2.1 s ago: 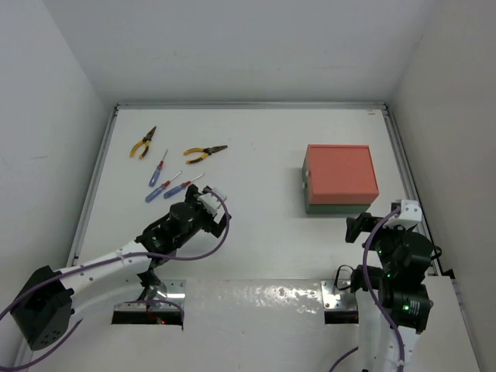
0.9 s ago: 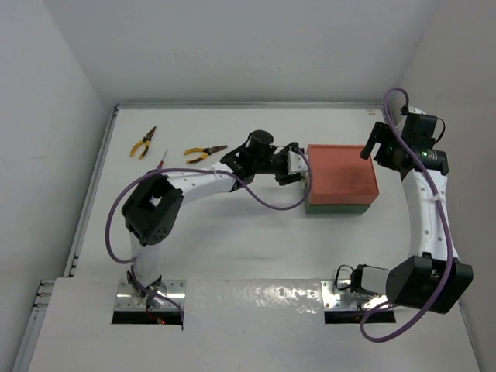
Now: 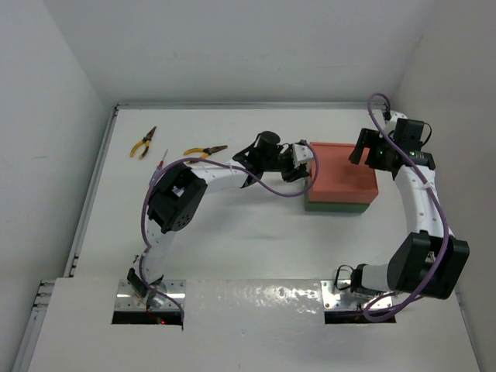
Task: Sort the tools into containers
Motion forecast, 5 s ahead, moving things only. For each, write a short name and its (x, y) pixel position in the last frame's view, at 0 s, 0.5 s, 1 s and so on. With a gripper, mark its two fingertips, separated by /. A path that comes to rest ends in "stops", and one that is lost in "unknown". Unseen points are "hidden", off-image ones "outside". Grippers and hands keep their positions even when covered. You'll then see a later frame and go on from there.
red and green drawer cabinet: (340, 177) (340, 177) (339, 175) (339, 175) (339, 175) (339, 175) (338, 174) (335, 170) stops
red drawer: (339, 173) (338, 172) (334, 170) (331, 170) (331, 170) (331, 170) (330, 169) (326, 165) (325, 163) (324, 163) (320, 163)
green drawer: (333, 185) (333, 184) (333, 183) (332, 183) (332, 183) (332, 183) (332, 182) (329, 177) stops
robot's left gripper: (307, 164)/(309, 174) (310, 166)/(311, 171) (300, 163)/(301, 166) (286, 165)/(286, 166) (296, 118)/(307, 132) (294, 141)/(305, 153) (299, 142)/(308, 152) (298, 144)/(299, 146) (292, 144)/(294, 145) stops
robot's right gripper: (351, 156)/(376, 161) (350, 156)/(375, 161) (353, 162)/(373, 166) (352, 163)/(374, 166) (357, 169)/(384, 174) (354, 174)/(380, 179) (356, 178)/(381, 182) (356, 168)/(368, 169) (353, 160)/(367, 160) stops

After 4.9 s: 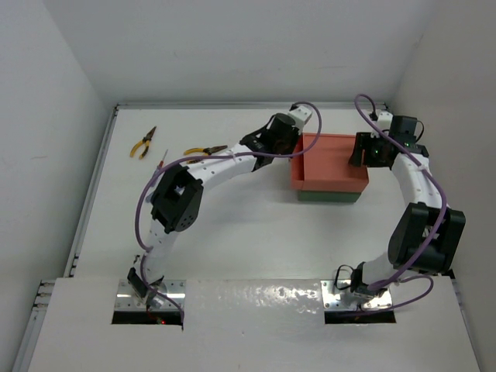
red drawer: (323, 163) (310, 163) (304, 163) stops
blue-handled screwdriver: (157, 170) (157, 170) (157, 170) (157, 170) (157, 170) (157, 170) (157, 170) (157, 170) (157, 170) (160, 166) (165, 135)
robot's left gripper: (293, 145)/(295, 146) (280, 144)/(282, 145) (272, 145)/(274, 146) (270, 146)/(275, 149) (267, 122)/(289, 133) (201, 96)/(223, 100) (148, 132)/(166, 133) (142, 160)/(157, 164) (152, 171)/(164, 175) (157, 172)/(162, 173) (165, 141)/(170, 141)
robot's right gripper: (351, 161)/(367, 161) (351, 161)/(367, 161) (350, 161)/(367, 161) (350, 164)/(371, 163) (342, 141)/(366, 137) (328, 162)/(349, 159) (328, 165)/(346, 165) stops

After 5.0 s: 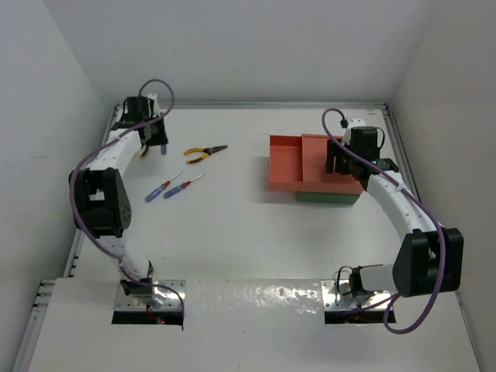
blue-handled screwdriver: (163, 135) (267, 129) (283, 141) (282, 154) (285, 158) (287, 163) (278, 165) stops
robot's left gripper: (165, 141)/(170, 141) (270, 139)/(274, 141) (281, 147)/(285, 149) (280, 159)/(284, 160) (281, 160)/(285, 161) (282, 169)/(287, 170) (284, 155)/(297, 161) (287, 124)/(302, 130) (175, 123)/(196, 132) (135, 170)/(152, 182) (146, 180)/(159, 191)

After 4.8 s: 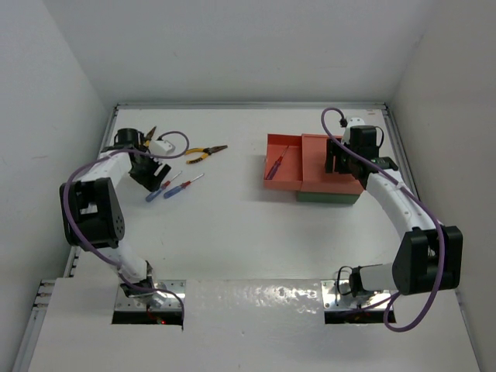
blue-handled screwdriver: (161, 188) (161, 188) (195, 170) (240, 148) (272, 143) (283, 152) (281, 160) (279, 165) stops
robot's left gripper: (144, 177)/(158, 189) (150, 189)/(157, 195) (155, 191)/(158, 194) (201, 140)/(204, 143) (278, 160)/(281, 162) (278, 164)/(282, 165) (277, 167)/(281, 169) (282, 151)/(294, 158) (217, 116)/(237, 128) (176, 167)/(190, 186) (166, 181)/(179, 195)

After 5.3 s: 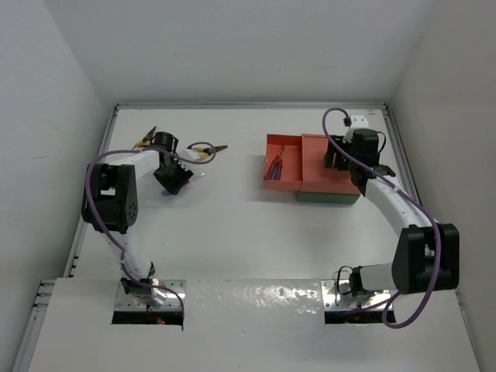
red drawer: (296, 163) (296, 163) (296, 163) (296, 163) (296, 163) (298, 163) (306, 164) (322, 165) (333, 166) stops
blue-handled screwdriver: (274, 165) (274, 165) (274, 165) (272, 165) (269, 165) (270, 166) (278, 167) (289, 167) hidden hidden hidden
blue-handled screwdriver: (279, 165) (279, 165) (279, 165) (278, 165) (275, 166) (276, 166) (283, 167) (294, 167) hidden hidden hidden
blue-handled screwdriver: (181, 185) (192, 170) (264, 134) (284, 158) (285, 167) (286, 167) (290, 167) (297, 167) hidden hidden hidden
robot's left gripper: (169, 184)/(177, 193) (187, 176)/(190, 178) (275, 148)/(278, 151) (276, 159)/(289, 168) (285, 118)/(295, 125) (238, 145)/(239, 145) (270, 169)/(271, 169) (294, 161)/(295, 162) (302, 159)/(304, 160) (277, 154)/(279, 169) (290, 169)/(290, 186)
robot's right gripper: (326, 158)/(345, 158) (326, 158)/(345, 158) (327, 156)/(345, 157) (327, 156)/(345, 157) (327, 156)/(345, 157) (329, 155)/(346, 157) (329, 154)/(347, 156) (328, 153)/(345, 155) (328, 152)/(346, 153) (330, 166)/(349, 166) (343, 164)/(366, 168)

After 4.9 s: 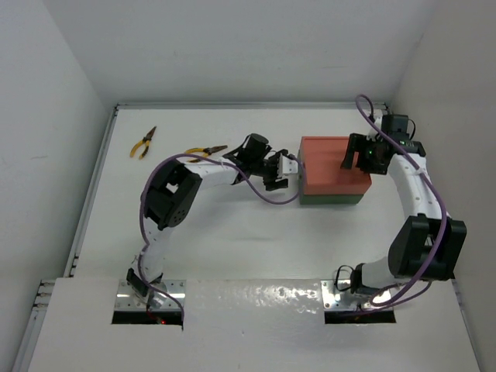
green drawer: (328, 177) (328, 177) (328, 177) (327, 176) (323, 175) (319, 174) (306, 174) (294, 175) stops
robot's left gripper: (288, 169)/(288, 186) (295, 169)/(296, 183) (300, 171)/(300, 180) (301, 174)/(301, 178) (301, 173)/(301, 177) (296, 172)/(296, 176) (275, 172)/(275, 177) (264, 170)/(265, 180) (255, 135)/(263, 157) (134, 116)/(156, 119) (148, 131)/(159, 134)
robot's right gripper: (343, 166)/(364, 169) (343, 159)/(366, 163) (341, 156)/(363, 160) (341, 157)/(363, 160) (347, 165)/(371, 168) (350, 161)/(367, 164) (351, 159)/(366, 162) (350, 159)/(366, 161) (347, 159)/(366, 161) stops

